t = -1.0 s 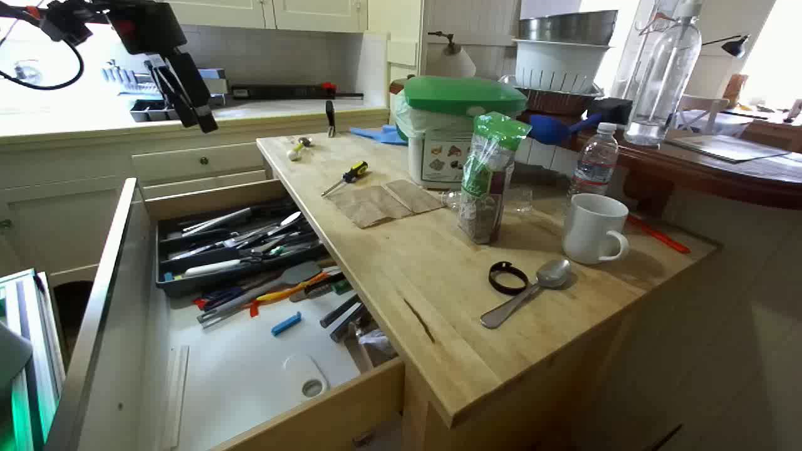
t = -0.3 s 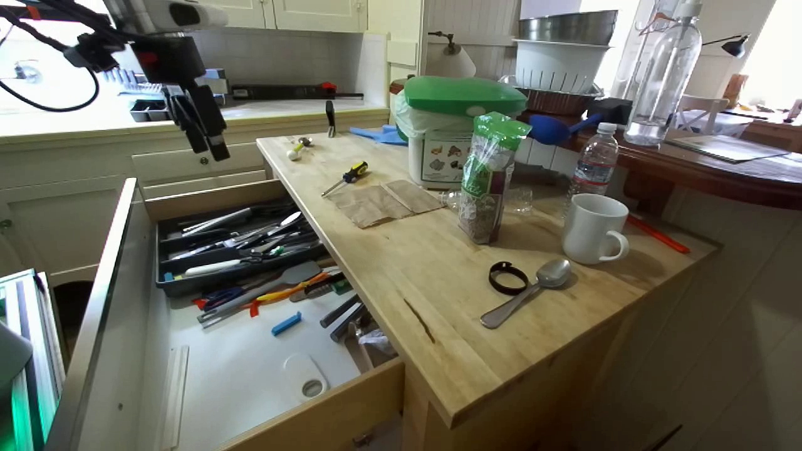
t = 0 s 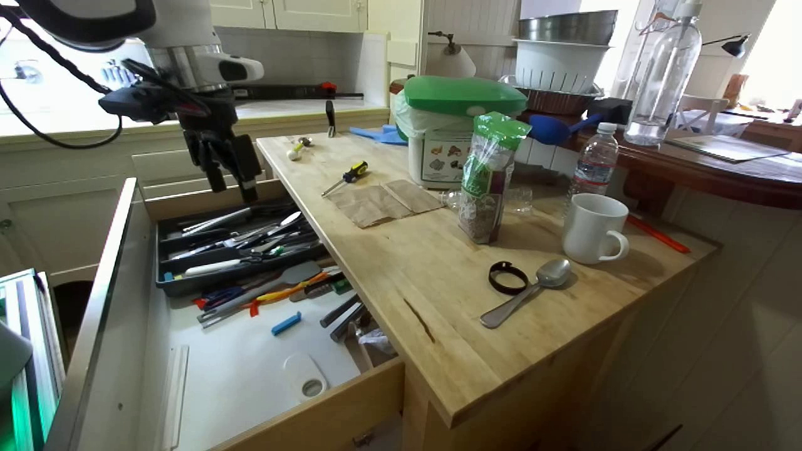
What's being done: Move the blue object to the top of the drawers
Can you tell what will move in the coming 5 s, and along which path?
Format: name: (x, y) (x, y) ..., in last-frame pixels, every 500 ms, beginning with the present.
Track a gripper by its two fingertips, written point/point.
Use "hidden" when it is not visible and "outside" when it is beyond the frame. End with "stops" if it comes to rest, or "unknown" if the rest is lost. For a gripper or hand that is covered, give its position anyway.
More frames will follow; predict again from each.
gripper: (251, 200)/(221, 192) (265, 247)/(242, 236) (273, 248)/(248, 239) (276, 283)/(255, 269) (264, 325)/(241, 308) (291, 300)/(262, 287) (281, 327)/(253, 309) (285, 337)/(260, 316) (300, 331)/(275, 310) (297, 331)/(280, 316) (294, 325)/(289, 321)

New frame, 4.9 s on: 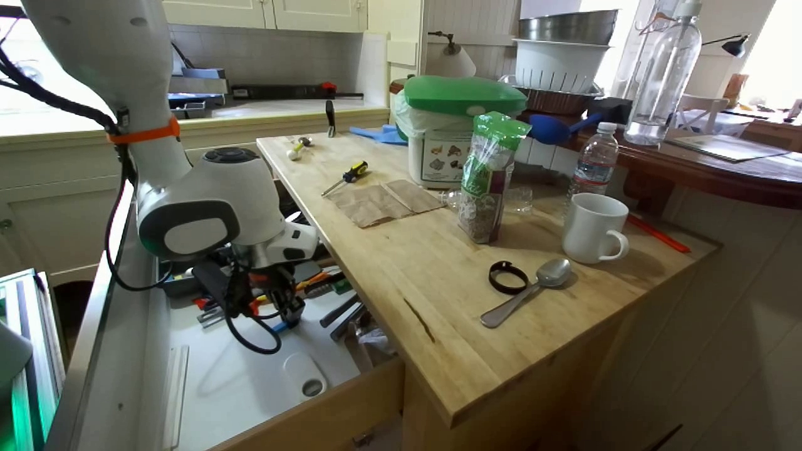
small blue clip: (286, 324) hidden hidden hidden hidden (316, 152) (326, 126) (336, 146) (356, 185) (369, 222) (380, 242)
gripper: (294, 325)/(289, 320) (279, 307)/(275, 304) (302, 251)/(297, 249) (284, 232)/(278, 232) (298, 214)/(291, 215) (312, 176)/(304, 177) (339, 121)/(331, 122) (343, 145)/(335, 145) (369, 189)/(361, 189) (375, 228)/(369, 226) (392, 249)/(386, 246)

